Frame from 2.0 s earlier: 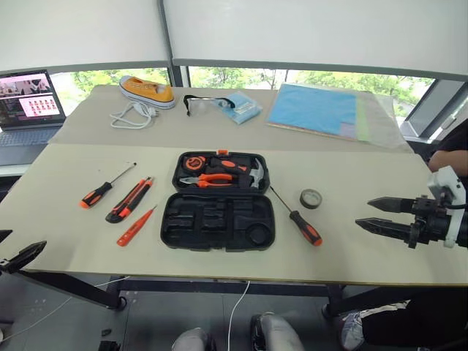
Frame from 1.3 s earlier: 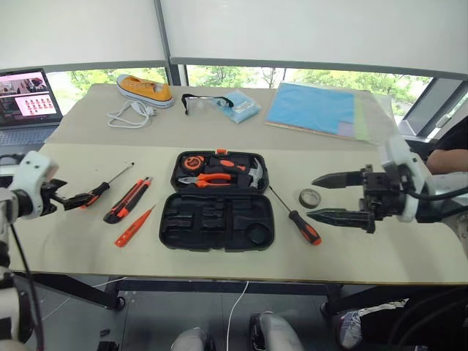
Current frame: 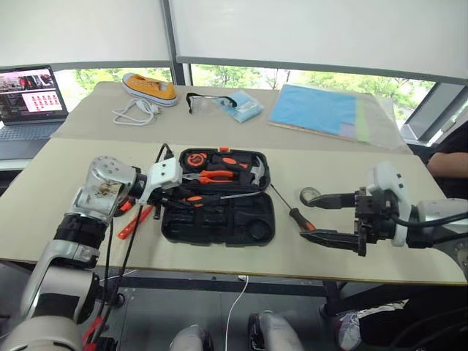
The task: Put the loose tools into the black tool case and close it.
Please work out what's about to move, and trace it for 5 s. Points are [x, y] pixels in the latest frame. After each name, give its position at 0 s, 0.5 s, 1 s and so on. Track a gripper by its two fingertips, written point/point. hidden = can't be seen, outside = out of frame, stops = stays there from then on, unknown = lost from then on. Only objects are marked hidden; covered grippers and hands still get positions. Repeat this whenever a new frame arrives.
black and orange Phillips screwdriver: [301, 222] [301, 222] [301, 222] [301, 222] [301, 222] [301, 222] [301, 222] [301, 222] [301, 222] [271, 205] [246, 209]
left gripper: [196, 193]/[194, 206] [192, 192]/[192, 203] [203, 182]/[199, 213] [209, 189]/[206, 193] [215, 191]/[212, 195] [219, 194]/[216, 198] [223, 196]/[220, 200] [224, 165]/[223, 196] [221, 178]/[222, 210] [199, 181]/[199, 212] [180, 189]/[181, 219]
right gripper: [306, 203]/[299, 233] [306, 202]/[298, 232] [306, 201]/[297, 231] [304, 200]/[295, 231] [305, 202]/[294, 232] [306, 204]/[293, 232] [308, 204]/[295, 232] [339, 222]/[316, 235] [316, 226]/[300, 232] [285, 207]/[277, 216] [257, 204]/[255, 216]

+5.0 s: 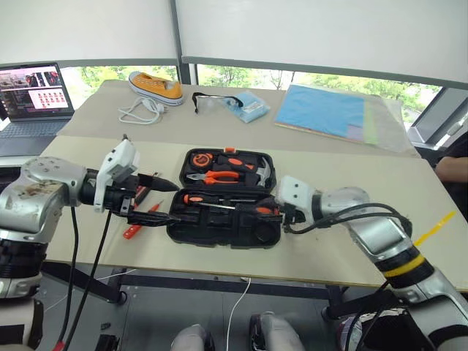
orange voltage tester pen: [136, 225] [136, 225] [136, 225] [136, 225] [136, 225] [136, 225] [136, 225] [139, 217] [159, 208] [197, 214] [200, 211]
left gripper: [180, 189]/[181, 219] [179, 186]/[183, 216] [178, 185]/[184, 216] [169, 189]/[176, 218] [156, 194]/[167, 220] [127, 212]/[146, 232] [119, 213]/[140, 230] [136, 208]/[149, 218] [159, 202]/[163, 209] [195, 207]/[192, 217] [199, 203]/[195, 219]
right gripper: [257, 204]/[255, 216] [252, 203]/[250, 214] [246, 189]/[246, 216] [237, 185]/[237, 206] [230, 185]/[227, 196] [238, 189]/[234, 211] [249, 200]/[244, 233] [258, 196]/[251, 231] [271, 198]/[264, 233] [275, 204]/[265, 237] [279, 197]/[267, 229]

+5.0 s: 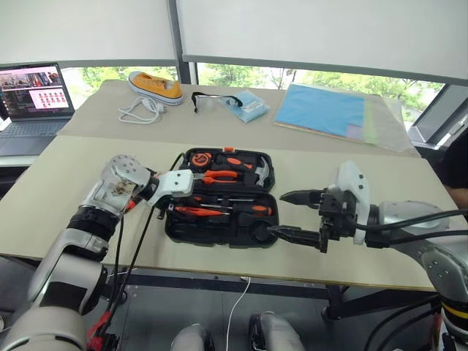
left gripper: [199, 203]/[195, 219] [202, 197]/[200, 202] [206, 204]/[204, 208] [207, 202]/[205, 205] [195, 210]/[192, 214] [206, 206]/[203, 209] [204, 208]/[201, 211] [204, 210]/[202, 213] [203, 209]/[202, 214] [179, 201]/[186, 211] [104, 212]/[128, 225]
right gripper: [279, 197]/[267, 229] [278, 197]/[265, 228] [276, 200]/[263, 230] [276, 203]/[263, 233] [276, 204]/[261, 234] [276, 203]/[261, 233] [276, 203]/[261, 232] [275, 204]/[260, 233] [273, 204]/[258, 233] [269, 196]/[254, 225] [251, 192]/[242, 223]

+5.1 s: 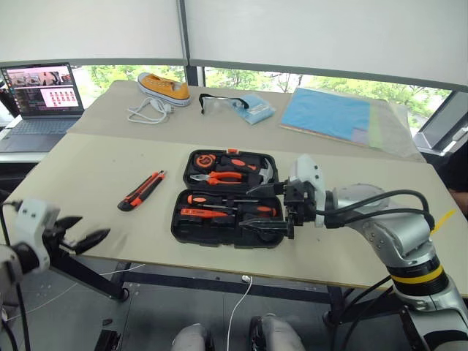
orange and black utility knife: [132, 197] [132, 196] [146, 196] [203, 212] [208, 233] stops
roll of black tape: hidden hidden hidden [312, 199] [312, 199] [312, 199] [312, 199] [312, 199] [312, 199] [295, 209] [268, 227]
left gripper: [83, 217]/[110, 230] [110, 188]/[130, 200] [140, 194]/[149, 204] [194, 204]/[193, 225] [203, 219]/[197, 249] [207, 222]/[205, 237] [209, 228]/[206, 231] [215, 206]/[215, 220] [220, 177]/[224, 207] [218, 191]/[220, 223] [219, 201]/[218, 235]
right gripper: [246, 192]/[238, 224] [246, 195]/[238, 226] [252, 199]/[242, 231] [265, 211]/[255, 243] [268, 211]/[255, 243] [270, 213]/[256, 243] [271, 211]/[257, 241] [290, 202]/[274, 227] [314, 193]/[298, 209] [294, 208]/[282, 218] [264, 226]/[256, 242]

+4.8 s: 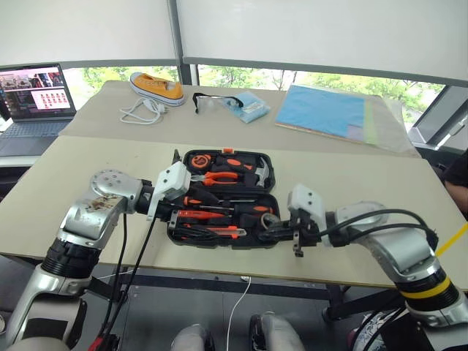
black and orange flathead screwdriver: [210, 201] [210, 201] [210, 201] [213, 203] [223, 218] [220, 218] [220, 218] [220, 218] [223, 212] [226, 202] [227, 195]
black and orange Phillips screwdriver: [242, 210] [242, 210] [242, 210] [246, 212] [258, 228] [254, 230] [254, 230] [254, 230] [255, 223] [256, 211] [255, 202]
orange voltage tester pen: [199, 215] [199, 215] [199, 215] [203, 217] [213, 234] [209, 234] [209, 234] [209, 234] [211, 226] [215, 213] [216, 203]
orange and black utility knife: [208, 233] [208, 233] [208, 233] [212, 235] [223, 254] [219, 254] [219, 254] [219, 254] [220, 244] [222, 228] [222, 216]
roll of black tape: [271, 223] [264, 233] [264, 233] [268, 235] [282, 254] [276, 255] [276, 255] [276, 255] [277, 246] [279, 231] [279, 216]
black tool case: [224, 202] [224, 202] [224, 202] [227, 203] [239, 219] [235, 219] [235, 219] [235, 219] [237, 211] [240, 198] [242, 198]
left gripper: [219, 201]/[219, 235] [219, 201]/[217, 235] [192, 200]/[191, 218] [174, 200]/[174, 205] [184, 213]/[182, 218] [173, 209]/[176, 219] [181, 195]/[182, 203] [189, 181]/[188, 187] [190, 176]/[189, 181] [190, 172]/[189, 178] [189, 177]/[192, 182]
right gripper: [268, 225]/[258, 235] [260, 226]/[253, 251] [270, 213]/[267, 226] [282, 207]/[282, 211] [297, 225]/[297, 230] [300, 207]/[294, 216] [292, 196]/[288, 203] [284, 184]/[283, 190] [286, 180]/[286, 185] [294, 178]/[294, 184] [299, 190]/[294, 194]

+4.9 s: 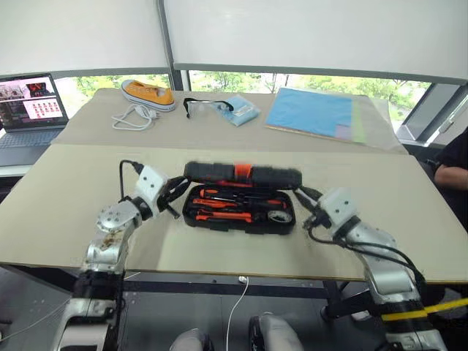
black tool case: [241, 197] [248, 202] [255, 207] [261, 209] [261, 209] [261, 210] [264, 210] [265, 211] [265, 211] [265, 211] [261, 207]
left gripper: [186, 176]/[190, 181] [197, 179]/[199, 183] [208, 181]/[208, 186] [221, 195]/[219, 200] [242, 205]/[240, 210] [251, 209]/[249, 214] [254, 209]/[252, 214] [257, 208]/[255, 213] [258, 207]/[256, 212] stops
right gripper: [300, 186]/[294, 191] [298, 205]/[293, 209] [296, 223]/[293, 227] [300, 221]/[298, 225] [293, 221]/[291, 225] [283, 232]/[281, 235] [281, 241]/[279, 244] [286, 238]/[284, 242] [290, 241]/[288, 244] [286, 236]/[284, 240] [277, 218]/[276, 222]

